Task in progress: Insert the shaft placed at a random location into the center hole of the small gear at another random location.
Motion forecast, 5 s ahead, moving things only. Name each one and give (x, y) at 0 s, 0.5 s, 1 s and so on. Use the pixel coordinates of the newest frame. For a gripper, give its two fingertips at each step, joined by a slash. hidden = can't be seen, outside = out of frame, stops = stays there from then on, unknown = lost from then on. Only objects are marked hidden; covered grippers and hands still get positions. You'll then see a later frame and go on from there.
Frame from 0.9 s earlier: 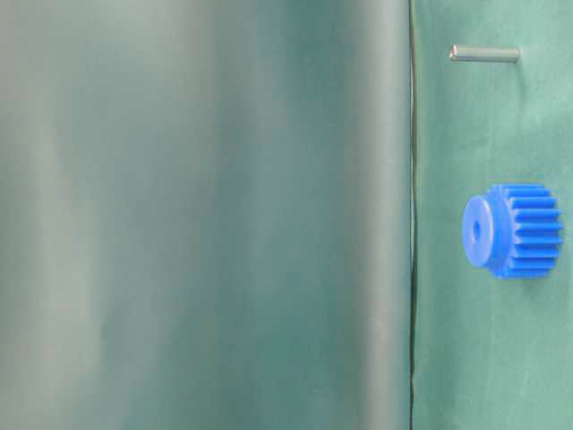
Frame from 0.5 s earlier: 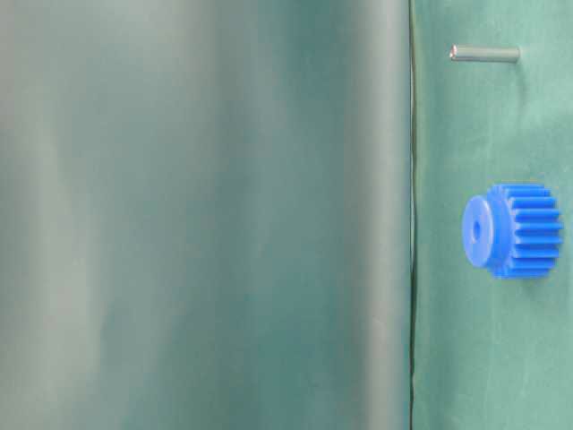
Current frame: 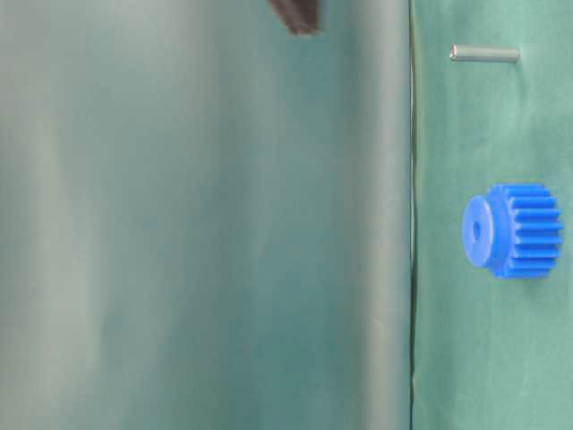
silver metal shaft: (484, 54) (484, 54) (485, 53) (483, 55) (435, 53) (397, 72) (389, 160) (393, 228) (447, 236) (446, 236) (422, 235)
black and white gripper: (311, 34)/(296, 33) (425, 63)/(405, 59) (458, 72)/(446, 69) (448, 74)/(442, 72) (398, 74)/(393, 72) (361, 95)/(356, 93) (350, 183)/(346, 181) (355, 251)/(350, 249) (408, 265)/(403, 263) (408, 268)/(402, 266) (384, 263)/(379, 261)

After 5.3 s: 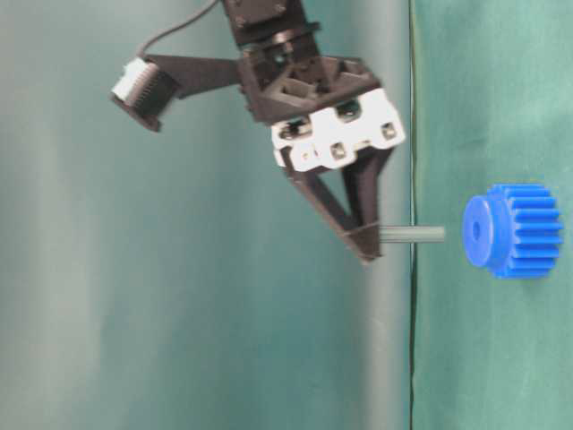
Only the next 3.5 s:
silver metal shaft: (409, 235) (453, 232) (463, 231) (483, 231) (496, 231) hidden (496, 231) (496, 231)
black and white gripper: (371, 260)/(366, 259) (415, 258)/(410, 256) (426, 257)/(420, 255) (451, 256)/(445, 254) (471, 256)/(457, 251) (451, 259)/(425, 247) (394, 240)/(369, 228) (342, 188)/(322, 181)

